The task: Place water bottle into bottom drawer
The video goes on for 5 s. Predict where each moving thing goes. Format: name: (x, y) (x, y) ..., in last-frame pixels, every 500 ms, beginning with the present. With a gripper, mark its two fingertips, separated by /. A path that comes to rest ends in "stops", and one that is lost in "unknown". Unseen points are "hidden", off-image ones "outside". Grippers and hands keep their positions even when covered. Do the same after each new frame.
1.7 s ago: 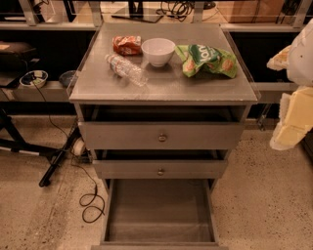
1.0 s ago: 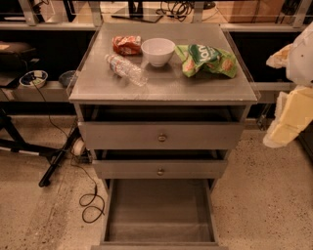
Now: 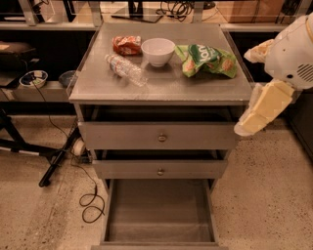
white robot gripper with yellow fingers: (237, 131)/(245, 56) (218, 128)/(230, 53) (208, 124)/(223, 51) (200, 119)/(217, 48) (183, 110)/(208, 43) (168, 102)/(196, 40) (163, 99)/(186, 40) (158, 96)/(179, 39) (151, 90)/(173, 35) (144, 84)/(166, 32) (142, 84)/(163, 32)

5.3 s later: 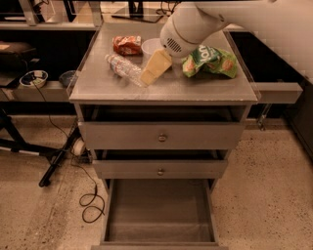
white robot gripper with yellow fingers: (142, 84)/(163, 33) (139, 83)/(160, 35) (133, 83)/(155, 38) (131, 84)/(152, 41) (132, 88)/(152, 46) (129, 88)/(150, 46) (125, 86)/(147, 47) (121, 85)/(145, 48) (117, 87)/(142, 50) (114, 89)/(139, 52) (111, 91)/(135, 54)

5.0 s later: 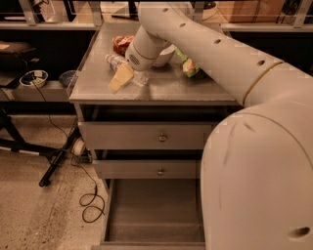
clear plastic water bottle: (127, 70) (123, 71) (121, 71) (119, 71) (115, 71) (122, 66) (129, 61) (135, 66) (142, 72) (145, 78) (140, 83)
white robot gripper with yellow fingers: (111, 91)/(135, 54) (116, 87)/(131, 63) (120, 84)/(128, 69) (120, 84)/(128, 69) (118, 85)/(126, 70) (125, 84)/(134, 69) (132, 82)/(142, 68) (139, 88)/(149, 73) (145, 95)/(156, 79) (150, 101)/(161, 83) (152, 105)/(161, 84)

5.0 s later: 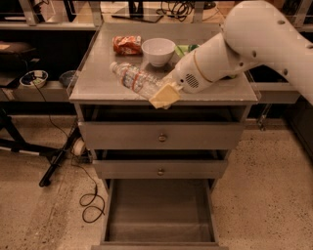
clear plastic water bottle: (140, 83) (139, 87) (137, 90) (138, 94) (149, 101) (158, 109) (161, 113) (163, 118) (165, 124) (167, 128) (169, 133)
white robot gripper with yellow fingers: (152, 105)/(161, 84) (154, 108)/(161, 84) (156, 111)/(162, 85) (157, 116)/(163, 88) (167, 126)/(174, 95) (172, 136)/(179, 108) (171, 137)/(181, 114) (171, 143)/(183, 121) (172, 149)/(184, 127) (172, 153)/(185, 132) (173, 158)/(186, 137)

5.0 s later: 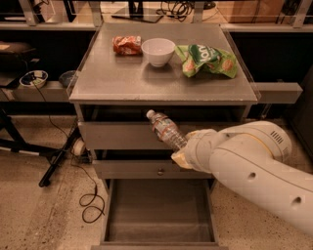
clear plastic water bottle: (169, 133) (169, 144) (168, 154) (165, 160) (163, 164) (161, 168) (160, 171) (159, 177) (160, 184) (161, 188) (162, 191)
white robot gripper with yellow fingers: (173, 158)/(186, 137) (172, 167)/(186, 148) (171, 176)/(184, 157) (170, 182)/(182, 164) (170, 185)/(180, 166) (169, 188)/(178, 169) (168, 192)/(177, 172) (168, 197)/(176, 178) (168, 204)/(176, 185) (168, 206)/(176, 189) (169, 209)/(177, 193)

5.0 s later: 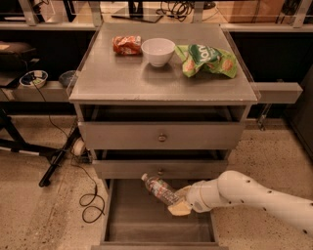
clear plastic water bottle: (162, 191) (164, 193) (164, 194) (166, 198) (169, 202) (172, 205) (173, 207) (176, 208) (178, 210) (180, 211) (182, 211)
white robot gripper with yellow fingers: (169, 209)/(177, 193) (169, 210)/(178, 195) (169, 211)/(178, 196) (171, 215)/(179, 201) (173, 219)/(182, 206) (174, 221)/(184, 210) (175, 223)/(185, 211) (177, 224)/(188, 214) (179, 225)/(190, 216) (180, 226)/(191, 217) (182, 227)/(193, 219)

